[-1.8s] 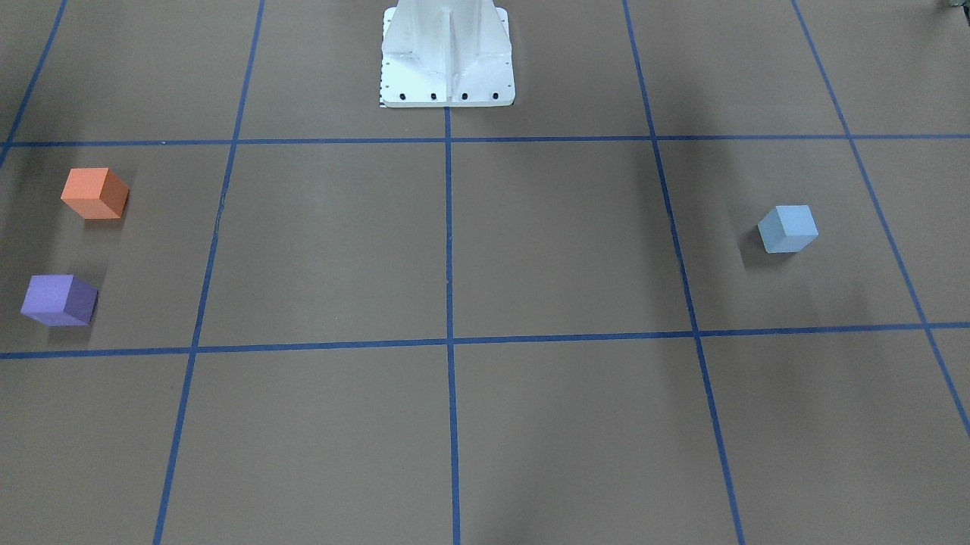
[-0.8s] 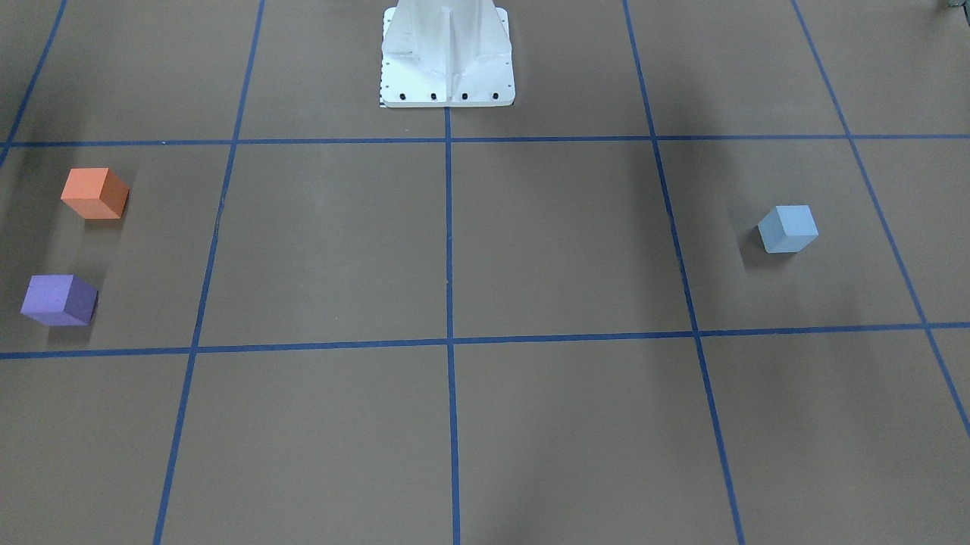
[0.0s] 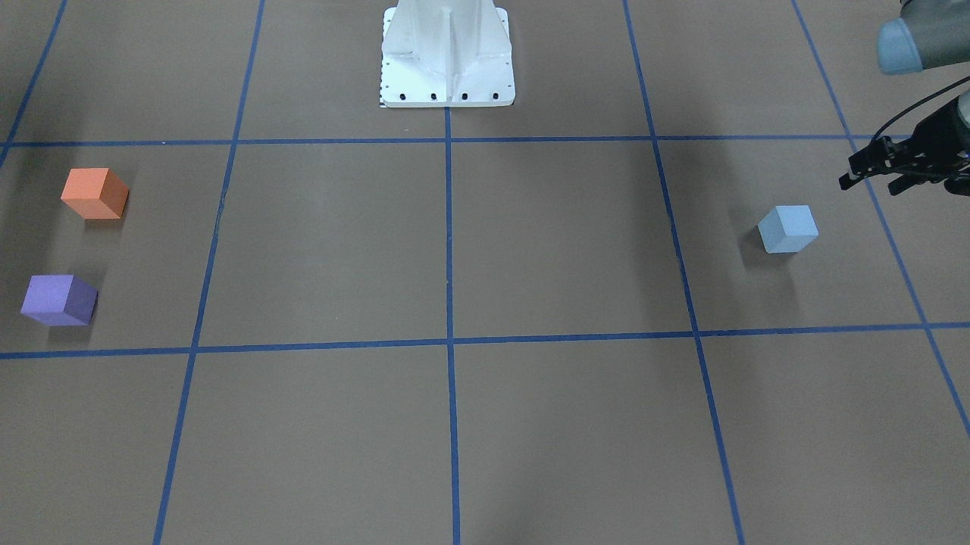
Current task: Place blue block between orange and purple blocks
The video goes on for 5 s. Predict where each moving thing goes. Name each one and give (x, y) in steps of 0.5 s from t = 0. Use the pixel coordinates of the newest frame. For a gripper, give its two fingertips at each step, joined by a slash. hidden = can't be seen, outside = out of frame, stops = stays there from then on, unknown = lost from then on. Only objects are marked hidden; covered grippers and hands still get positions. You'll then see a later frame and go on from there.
light blue block: (788, 229) (788, 229) (787, 228) (784, 227) (781, 226) (696, 214) (563, 209) hidden hidden hidden (336, 226)
robot's left gripper: (887, 191)/(841, 186) (846, 207)/(800, 205) (824, 219)/(777, 219) (811, 234)/(764, 234) (791, 241)/(760, 241) (725, 228)/(694, 229) (578, 220)/(546, 221) (445, 241)/(413, 243) (364, 236)/(332, 238) (355, 231)/(323, 234) (359, 225)/(307, 228)

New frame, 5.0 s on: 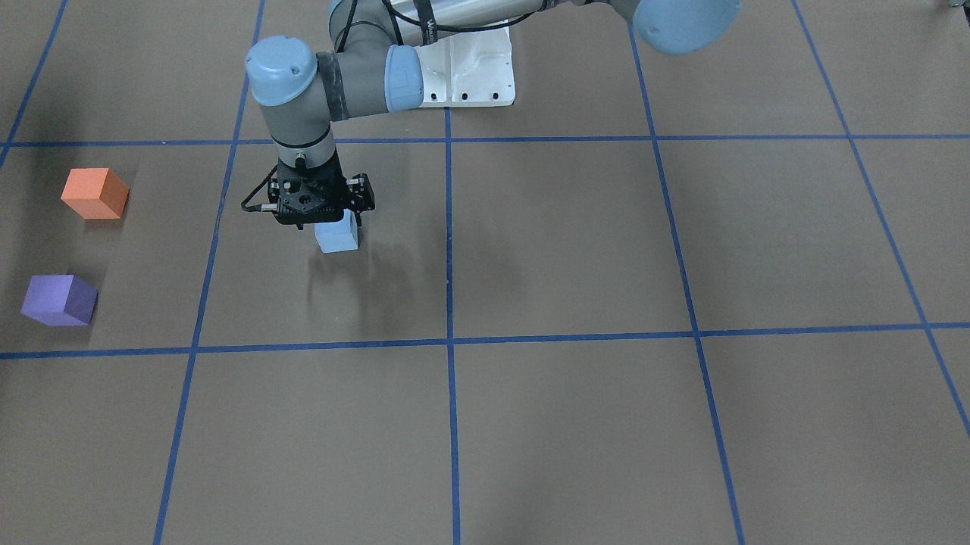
light blue block: (336, 226) (336, 226) (336, 226) (336, 226) (336, 226) (336, 226) (337, 226) (339, 226) (280, 225) (147, 223) (69, 222)
robot's left gripper: (358, 224)/(305, 227) (353, 190)/(291, 191) (473, 184)/(410, 184) (560, 191)/(500, 190) (566, 193)/(506, 192) (566, 194)/(506, 194) (566, 194)/(506, 194) (566, 193)/(505, 194) (564, 193)/(504, 193) (564, 192)/(504, 193) (559, 187)/(499, 189)
robot's right gripper: outside outside (98, 204)/(33, 216) (285, 211)/(225, 219) (347, 223)/(293, 230) (361, 227)/(309, 233) (361, 230)/(310, 234) (364, 233)/(317, 238) (352, 228)/(320, 232) (188, 227)/(153, 229) (81, 225)/(48, 223)

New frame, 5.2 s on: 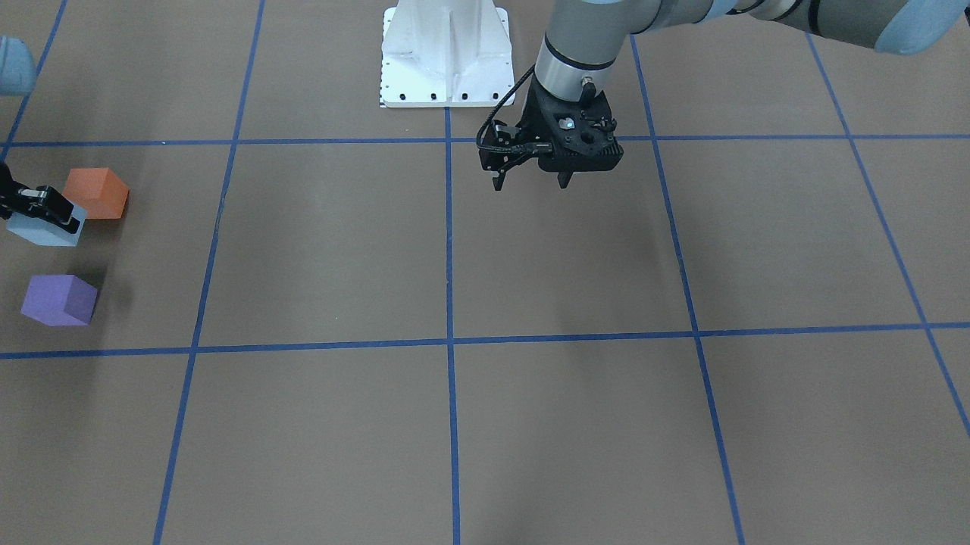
light blue block: (47, 221) (57, 228) (67, 235) (74, 241) (76, 244) stops
robot's left gripper: (559, 186)/(499, 188) (558, 186)/(498, 188) (557, 186)/(498, 188) (557, 186)/(497, 188) (557, 186)/(497, 188) (557, 186)/(497, 188) (556, 186)/(496, 188) (555, 186)/(496, 188) (555, 186)/(496, 187) (561, 187)/(501, 188) (668, 197)/(608, 196)
robot's right gripper: (75, 229)/(41, 227) (75, 241)/(43, 240) (91, 243)/(58, 244) (102, 248)/(68, 249) (107, 252)/(73, 253) (105, 254)/(71, 255) (104, 254)/(70, 255) (107, 253)/(61, 255) (107, 245)/(52, 248) (49, 216)/outside outside

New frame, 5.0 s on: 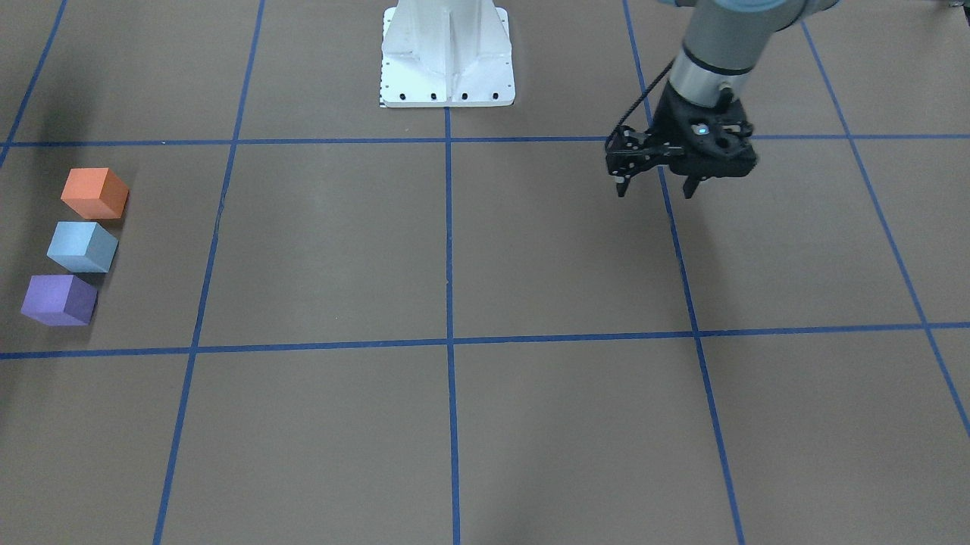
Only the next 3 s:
robot's left gripper: (682, 196)/(621, 194) (889, 195)/(820, 185) outside/(910, 184) outside/(917, 177) outside/(960, 177) outside outside

